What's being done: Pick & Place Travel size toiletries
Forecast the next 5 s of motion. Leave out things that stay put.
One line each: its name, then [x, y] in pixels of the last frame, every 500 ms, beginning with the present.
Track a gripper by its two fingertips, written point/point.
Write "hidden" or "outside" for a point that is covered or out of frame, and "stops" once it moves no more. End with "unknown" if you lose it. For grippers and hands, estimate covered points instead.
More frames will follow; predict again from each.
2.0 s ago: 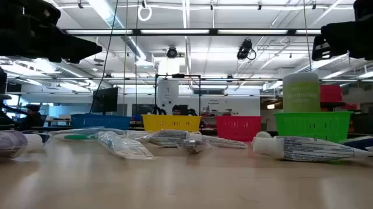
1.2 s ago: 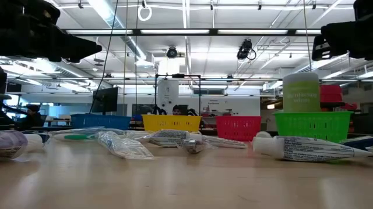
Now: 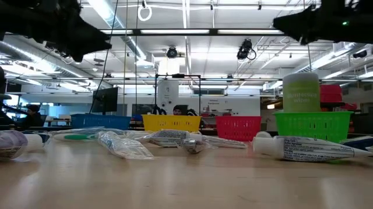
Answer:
wrapped green toothbrush: [87, 135] [87, 135] [87, 135] [90, 135] [97, 119] [105, 99] [101, 98] [101, 111] [100, 120] stops
robot's left gripper: [112, 48]/[111, 42] [117, 98]/[116, 95] [115, 131]/[115, 132] [113, 140]/[112, 140] [113, 135]/[113, 135] [128, 78]/[128, 78] [111, 98]/[111, 98] [111, 111]/[112, 111] [108, 117]/[111, 118] [123, 99]/[130, 99] [150, 83]/[152, 76]
robot's right gripper: [271, 23]/[270, 27] [241, 73]/[241, 75] [239, 78]/[240, 80] [239, 78]/[239, 79] [239, 78]/[239, 78] [237, 70]/[237, 69] [236, 69]/[237, 68] [236, 71]/[237, 70] [237, 72]/[237, 72] [238, 75]/[238, 75] [242, 89]/[242, 89]

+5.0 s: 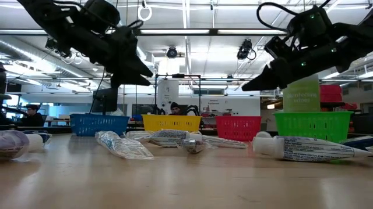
blue disposable razor: [28, 140] [28, 140] [28, 140] [28, 140] [60, 122] [136, 89] [177, 100] hidden hidden hidden hidden
robot's left gripper: [150, 83]/[152, 76] [140, 69]/[141, 57] [38, 100]/[45, 84] outside [31, 140]/[32, 139] [150, 83]/[151, 83] [179, 106]/[180, 106] [166, 120]/[167, 121] [174, 110]/[175, 111] [179, 61]/[180, 61] [177, 55]/[177, 55]
robot's right gripper: [242, 89]/[242, 89] [246, 98]/[247, 98] [246, 98]/[247, 98] [243, 90]/[242, 89] [241, 87]/[241, 87] [241, 88]/[242, 87] [243, 92]/[244, 92] [251, 105]/[251, 107] [253, 103]/[253, 106] [242, 60]/[240, 68] [232, 38]/[227, 52]

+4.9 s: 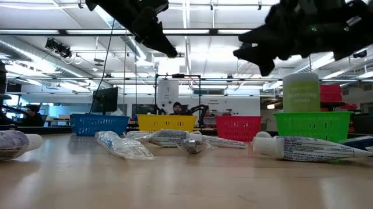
packet of cotton swabs: [223, 142] [222, 142] [220, 141] [220, 134] [223, 99] [231, 103] hidden hidden hidden hidden hidden
robot's left gripper: [176, 55]/[176, 55] [178, 62]/[178, 62] [175, 44]/[175, 43] [174, 47]/[174, 47] [172, 59]/[172, 58] [180, 73]/[181, 73] [182, 66]/[183, 65] [184, 63]/[184, 62] [184, 63]/[184, 62] [189, 55]/[190, 53] [191, 50]/[193, 46]
robot's right gripper: [239, 38]/[233, 52] [212, 81]/[211, 89] [218, 145]/[218, 143] [216, 146]/[215, 145] [219, 104]/[219, 103] [230, 103]/[232, 103] [237, 124]/[239, 124] [233, 128]/[237, 126] [221, 89]/[222, 93] [255, 69]/[244, 79] [331, 75]/[301, 85]

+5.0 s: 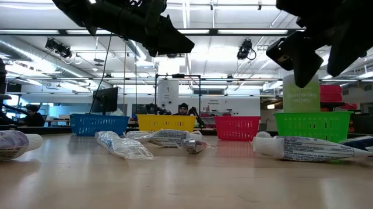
white toothpaste tube: [310, 149] [310, 149] [310, 149] [303, 148] [299, 133] [292, 95] [297, 88] hidden hidden hidden hidden
robot's left gripper: [191, 50]/[193, 46] [191, 50]/[193, 46] [190, 53]/[192, 49] [189, 56]/[191, 52] [189, 56]/[191, 52] [189, 56]/[191, 52] [189, 56]/[191, 52] [188, 58]/[191, 53] [170, 87]/[173, 83] [163, 86]/[167, 82] [157, 101]/[163, 98]
robot's right gripper: [331, 75]/[301, 85] [319, 64]/[285, 79] [321, 98]/[283, 107] [314, 152]/[284, 152] [301, 154]/[287, 153] [279, 89]/[274, 92] [301, 100]/[301, 100] [302, 119]/[301, 118] [241, 78]/[240, 78] [218, 59]/[219, 57] [219, 65]/[220, 62]

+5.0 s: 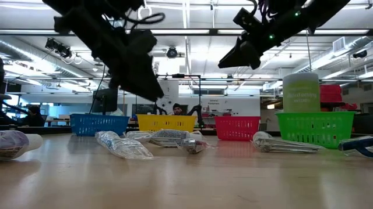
wrapped white and blue toothbrush: [163, 136] [164, 136] [167, 135] [163, 101] [131, 82] [114, 85] [115, 88] [111, 100] [107, 110] [105, 114] [107, 116]
robot's left gripper: [157, 101]/[163, 98] [168, 134]/[174, 134] [169, 141]/[171, 141] [178, 107]/[179, 106] [132, 70]/[133, 70] [116, 87]/[117, 87] [122, 88]/[122, 88] [117, 99]/[118, 99] [106, 112]/[107, 113] [104, 112]/[109, 112] [130, 88]/[135, 87]
robot's right gripper: [219, 65]/[220, 62] [210, 51]/[212, 49] [210, 51]/[211, 51] [217, 69]/[218, 69] [220, 74]/[222, 77] [227, 82]/[229, 87] [230, 84]/[232, 89] stops

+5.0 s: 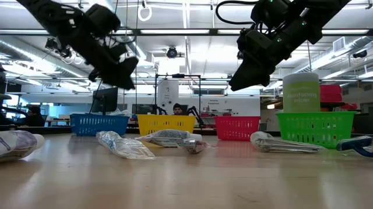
blue disposable razor: [363, 147] [363, 147] [363, 147] [363, 147] [363, 147] [363, 147] [363, 147] [357, 141] [332, 84] [255, 60] [200, 54]
green plastic basket: [315, 129] [315, 129] [315, 129] [315, 129] [315, 129] [315, 129] [315, 129] [314, 129] [305, 129] [302, 129] [302, 129]
robot's left gripper: [130, 88]/[135, 87] [149, 76]/[152, 73] [149, 76]/[152, 73] stops
robot's right gripper: [231, 84]/[232, 89] [227, 70]/[226, 77] [281, 30]/[275, 53] outside outside outside outside outside outside/[371, 115] [228, 62]/[227, 65] [198, 58]/[199, 60]

